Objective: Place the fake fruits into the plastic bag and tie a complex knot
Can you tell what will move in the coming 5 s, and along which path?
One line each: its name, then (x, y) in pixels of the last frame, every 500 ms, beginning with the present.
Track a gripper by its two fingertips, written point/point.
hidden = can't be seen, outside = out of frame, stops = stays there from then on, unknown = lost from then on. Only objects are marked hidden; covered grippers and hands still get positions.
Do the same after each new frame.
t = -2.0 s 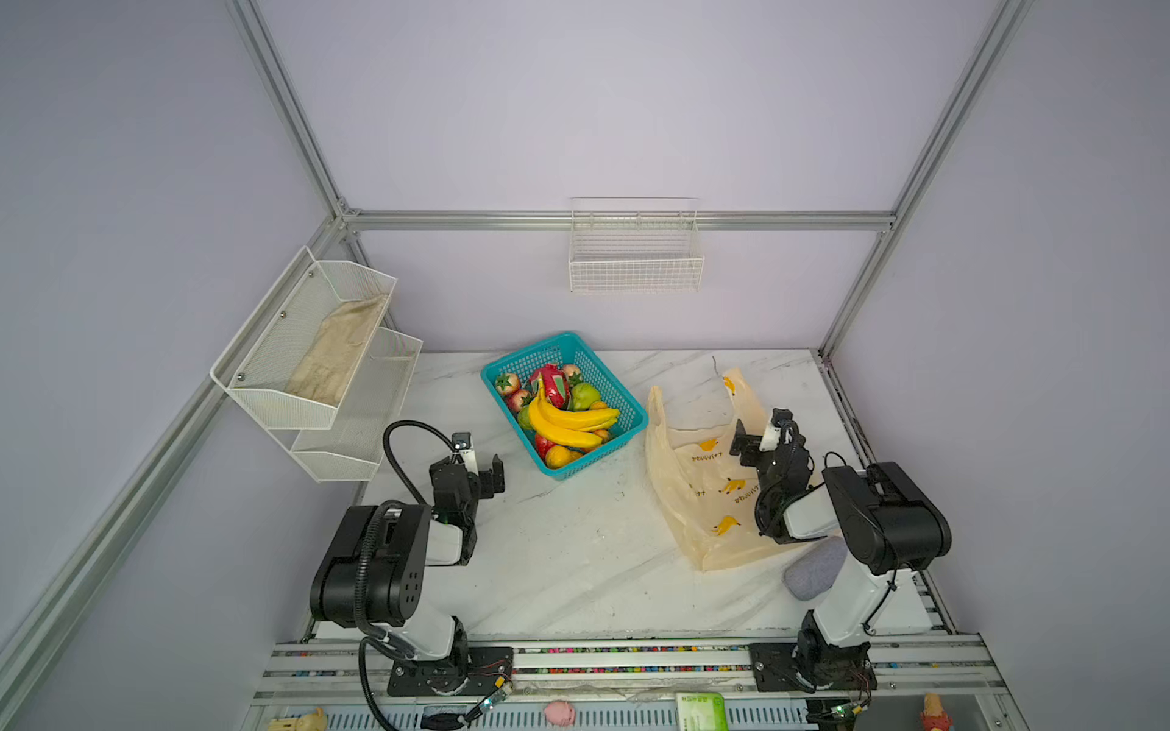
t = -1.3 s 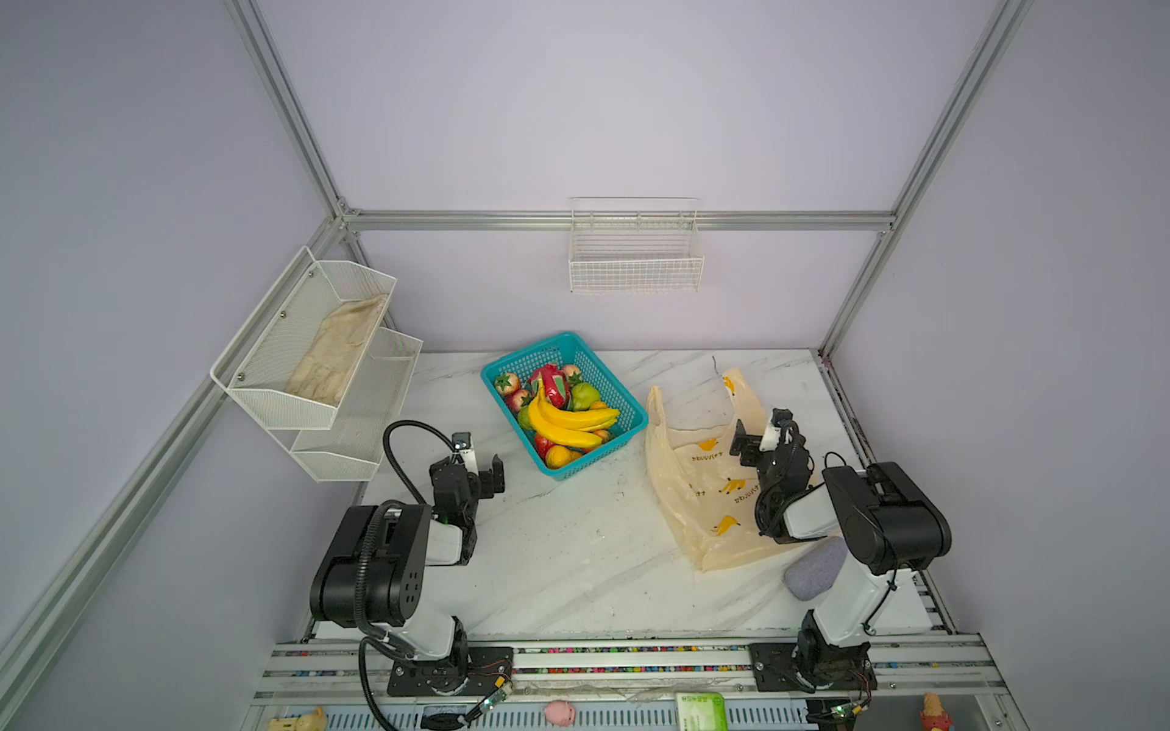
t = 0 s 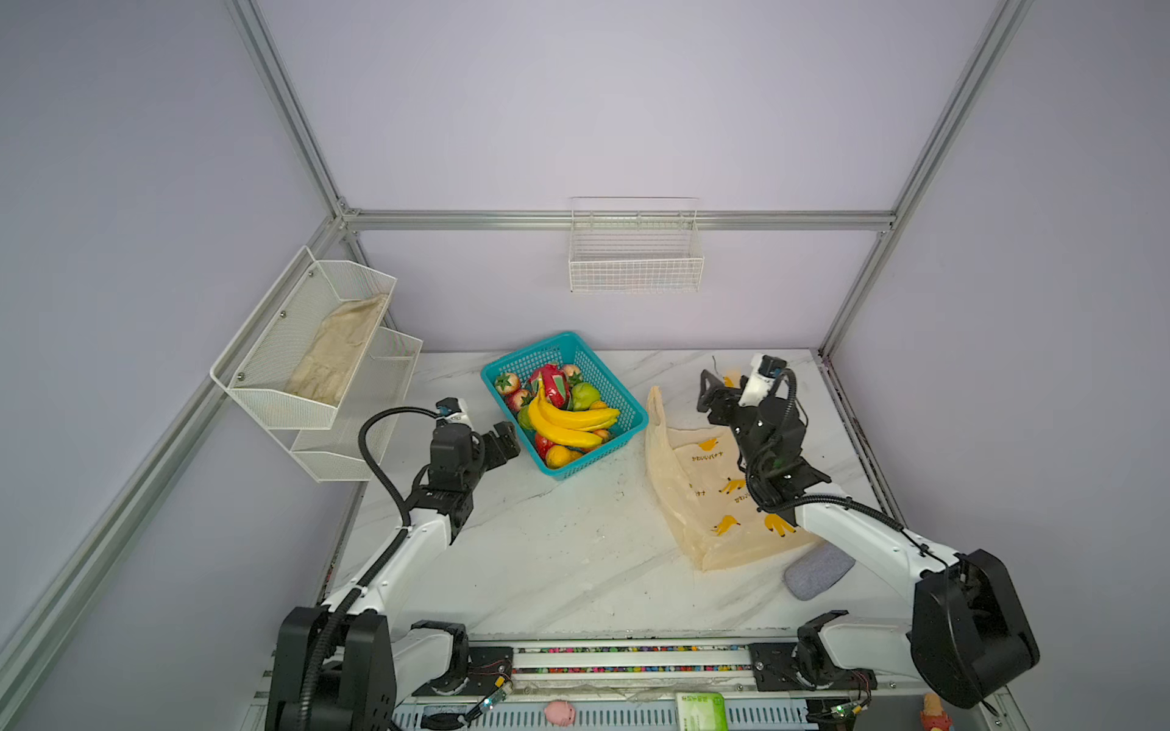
beige plastic bag with banana print: (728, 484) (728, 484) (728, 484) (744, 473) (744, 473) (744, 473) (744, 473) (743, 472) (739, 465) (739, 450) (743, 432)
teal plastic basket: (563, 404) (563, 404) (569, 402) (587, 397) (587, 397) (569, 386) stops
yellow banana bunch: (569, 422) (569, 422) (578, 418) (603, 409) (603, 409) (587, 398) stops
robot's left gripper: (474, 441)/(513, 427) (524, 447)/(550, 437) (543, 445)/(568, 429) (579, 445)/(603, 432) (553, 430)/(584, 419) (535, 435)/(568, 425) (540, 438)/(575, 431) (549, 445)/(585, 442) (549, 447)/(586, 443) (551, 426)/(588, 424) (583, 383)/(620, 390)
robot's right gripper: (706, 373)/(742, 379) (671, 407)/(704, 409) (651, 405)/(682, 405) (637, 420)/(660, 423) (638, 432)/(660, 438) (615, 398)/(630, 402) (680, 371)/(711, 378) (734, 371)/(773, 376) (754, 372)/(758, 372) (724, 331)/(724, 331) (731, 318)/(732, 317)

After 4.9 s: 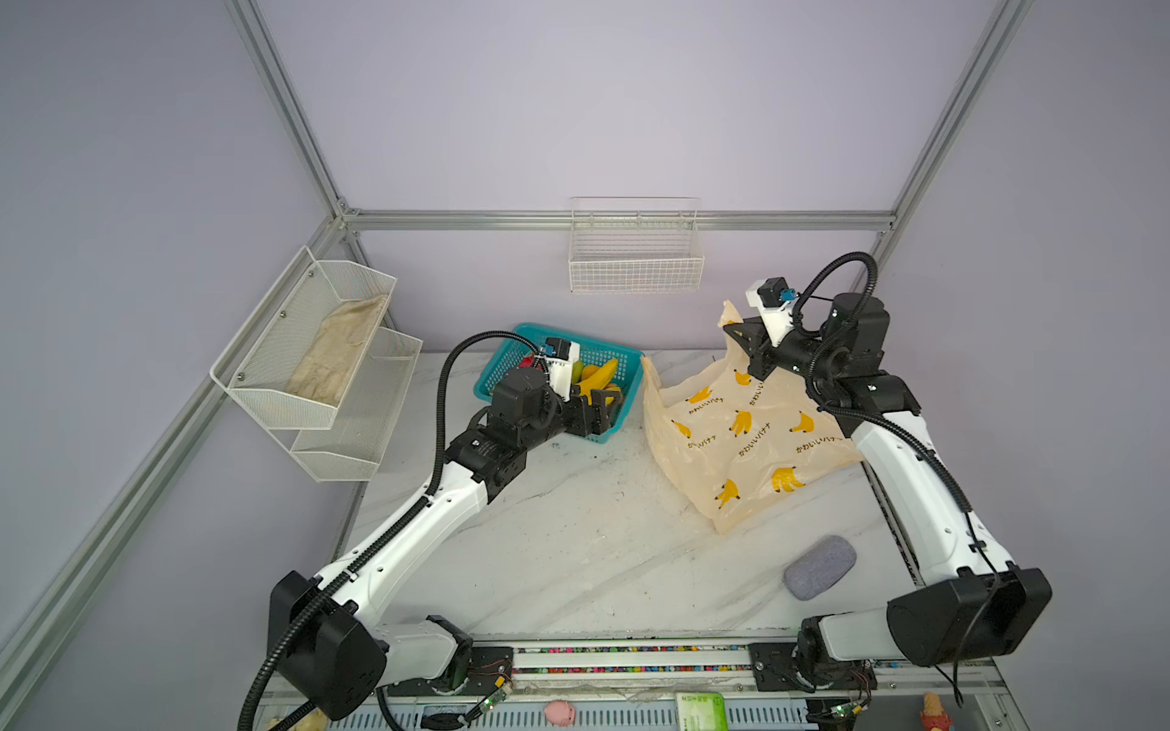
beige plastic bag with banana print: (746, 433) (723, 427) (691, 433) (669, 446) (665, 453) (664, 455) (684, 439) (684, 440) (687, 439) (704, 425) (707, 431)
robot's left gripper: (583, 388)/(619, 395) (558, 360)/(601, 375) (575, 344)/(614, 373) (599, 368)/(630, 393) (627, 402)/(640, 411) (637, 414)/(638, 414) (645, 397)/(645, 397) (644, 397)/(645, 396) (645, 398)/(645, 397) (635, 417)/(636, 417) (627, 431)/(642, 432)
robot's right gripper: (725, 325)/(726, 324) (733, 318)/(733, 317) (665, 352)/(666, 352) (652, 353)/(652, 352) (645, 355)/(645, 355) (634, 335)/(638, 331) (667, 359)/(697, 351) (655, 429)/(688, 415) (660, 433)/(677, 429) (735, 384)/(736, 384) (719, 386)/(720, 386)

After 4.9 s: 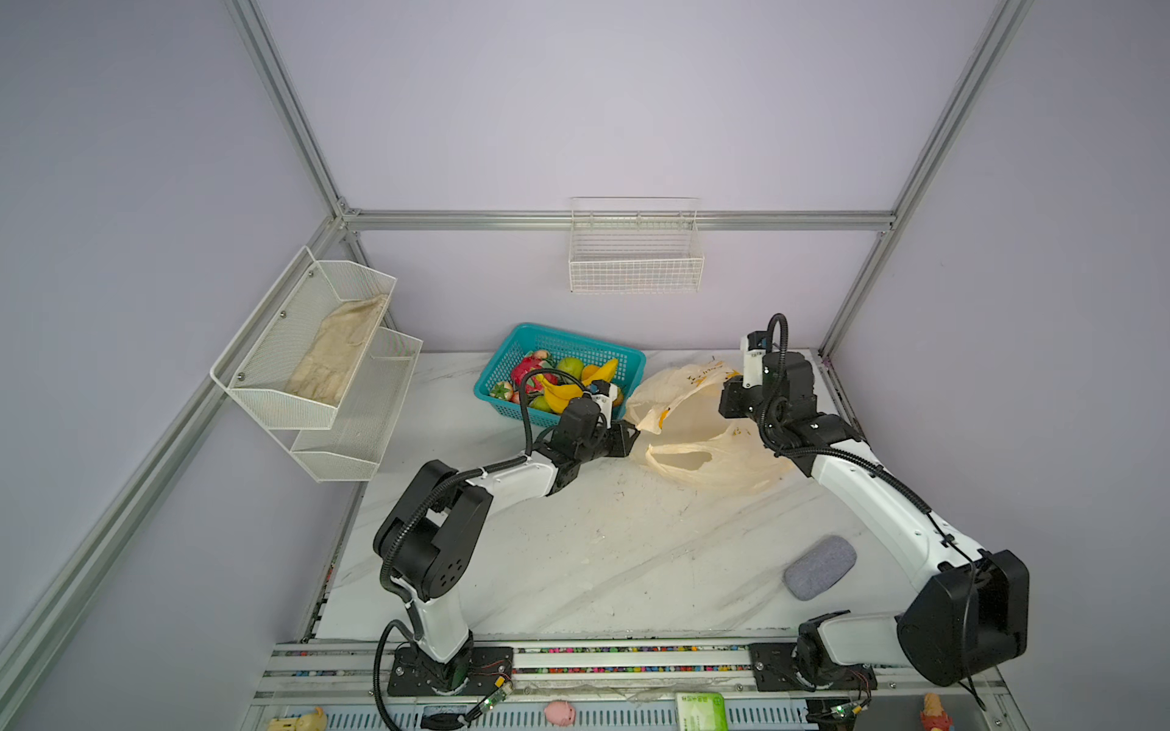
robot's left gripper: (630, 430)/(640, 430) (621, 415)/(647, 427) (626, 400)/(650, 418) (616, 383)/(642, 409) (637, 386)/(639, 388) (624, 401)/(639, 408) (557, 375)/(578, 377) (533, 380)/(558, 372) (536, 381)/(557, 374) (538, 377)/(552, 373) (541, 373)/(545, 372)
robot's right gripper: (726, 382)/(727, 382) (706, 397)/(707, 398) (711, 396)/(712, 396) (714, 397)/(715, 397) (724, 394)/(725, 394) (733, 398)/(733, 398) (714, 401)/(714, 401) (706, 399)/(707, 399) stops

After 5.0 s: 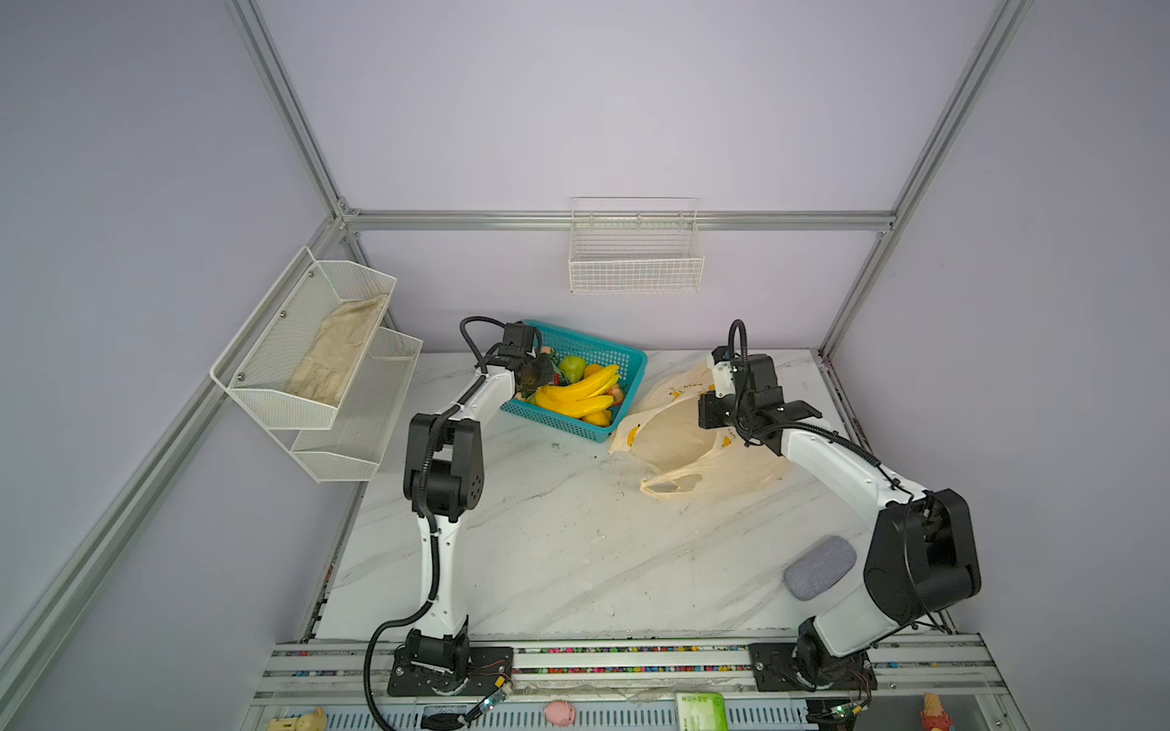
yellow banana bunch: (576, 395) (574, 395) (594, 420) (614, 446) (628, 453) (641, 459) (661, 458) (676, 454) stops
robot's left gripper: (541, 373)/(545, 372) (540, 366)/(543, 365) (533, 327)/(536, 326) (569, 379)/(574, 379) (585, 398)/(589, 399) (612, 390)/(616, 391) (631, 388)/(635, 390) (646, 389)/(650, 390) (648, 391)/(652, 392) (656, 409)/(661, 410) (647, 425)/(669, 431)
robot's right gripper: (701, 403)/(701, 403) (700, 403)/(701, 403) (700, 403)/(701, 403) (697, 412)/(697, 412) (684, 417)/(684, 417) (674, 422)/(675, 422) (663, 421)/(664, 421) (660, 412)/(661, 412) (663, 410)/(664, 410) (672, 409)/(672, 410) (686, 412)/(686, 413)

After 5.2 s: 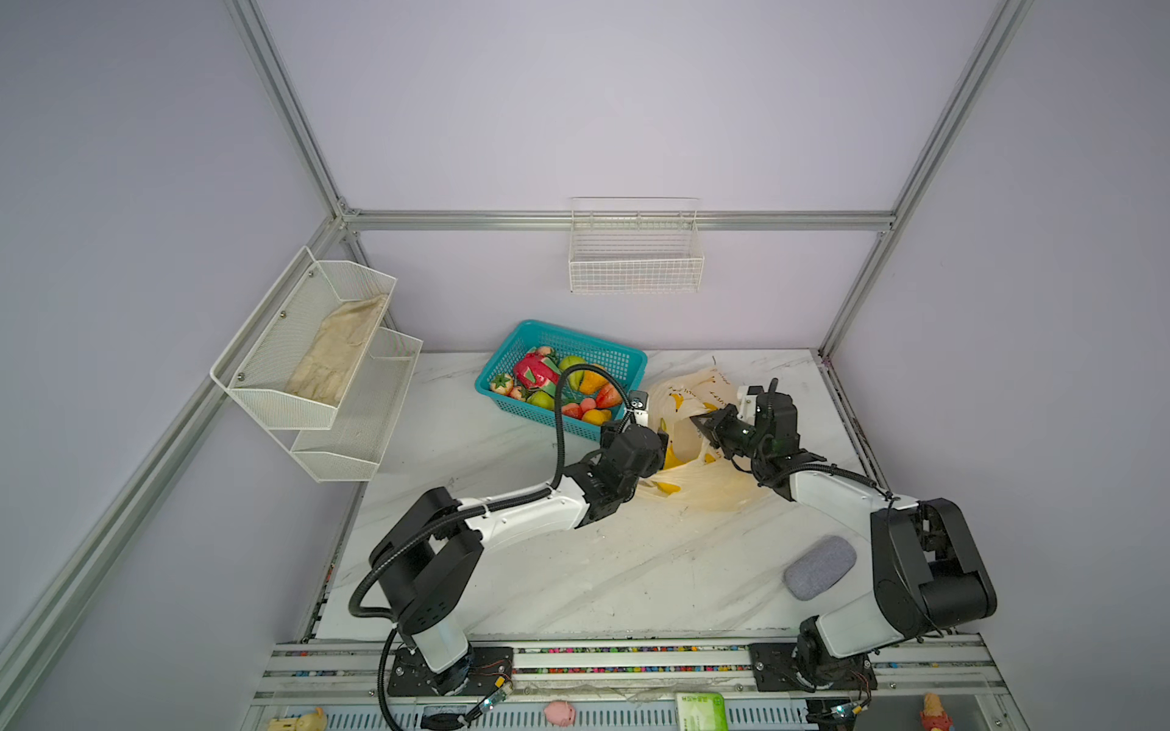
beige plastic bag with banana print: (706, 448) (702, 450) (702, 451) (703, 451) (704, 451) (712, 436) (707, 424) (698, 412) (700, 409) (695, 425) (687, 439)
yellow banana bunch: (675, 457) (671, 457) (673, 460) (675, 463) (676, 464) (689, 451) (696, 447) (700, 431) (700, 434) (693, 448) (682, 457)
robot's left gripper: (622, 421)/(659, 429) (598, 440)/(627, 437) (613, 478)/(638, 471) (633, 477)/(655, 469) (652, 477)/(655, 476) (675, 444)/(675, 444) (671, 439)/(672, 439) (689, 447)/(690, 447) (681, 442)/(682, 442) (654, 469)/(659, 469) (590, 450)/(614, 455)
robot's right gripper: (693, 416)/(693, 417) (694, 425)/(694, 426) (693, 422)/(693, 422) (692, 423)/(692, 423) (692, 424)/(692, 424) (731, 391)/(732, 391) (743, 380)/(744, 380) (739, 359)/(740, 359) (757, 350)/(758, 350) (728, 370)/(729, 370) (708, 396)/(708, 396)

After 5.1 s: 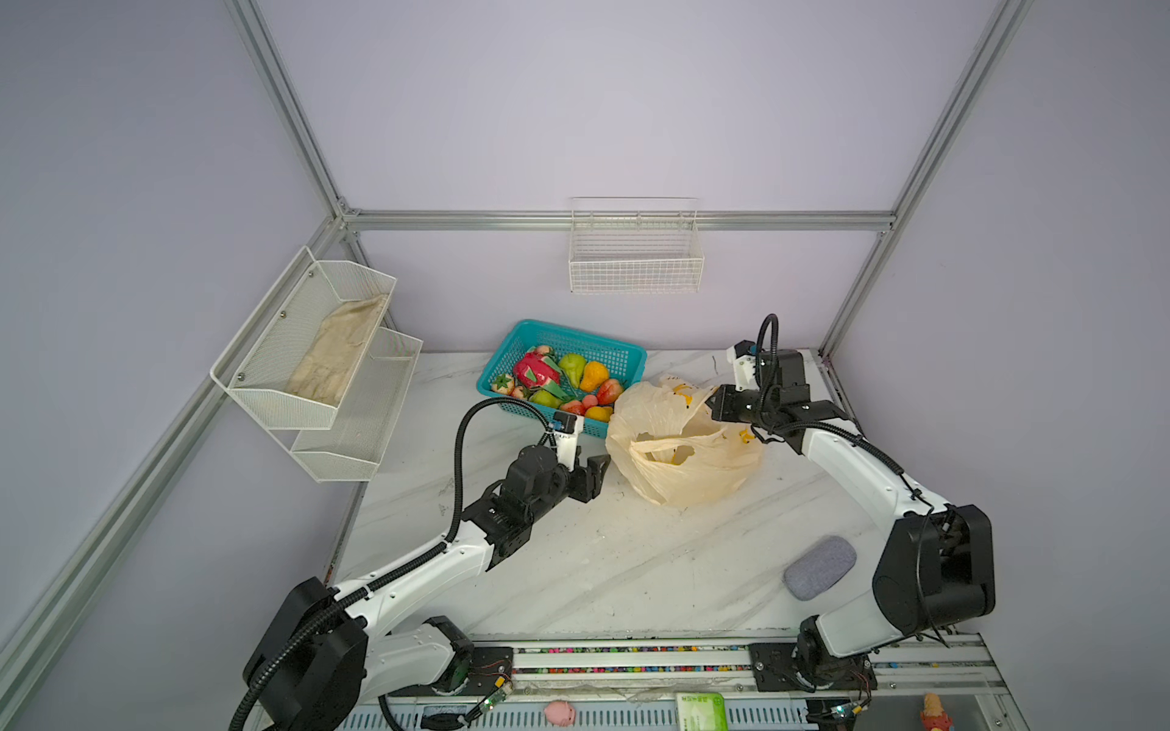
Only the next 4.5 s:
robot's left gripper: (583, 449)/(610, 459) (608, 421)/(627, 454) (632, 421)/(636, 461) (642, 407)/(649, 434) (644, 395)/(648, 398) (648, 402)/(649, 402) (616, 419)/(617, 418) (596, 417)/(596, 417) stops
robot's right gripper: (706, 398)/(707, 398) (702, 397)/(702, 397) (698, 391)/(698, 391) (698, 390)/(698, 390) (700, 389)/(701, 389) (719, 372)/(720, 372) (703, 388)/(711, 387) (684, 407)/(704, 405) (668, 428)/(703, 420) (671, 446)/(713, 440)

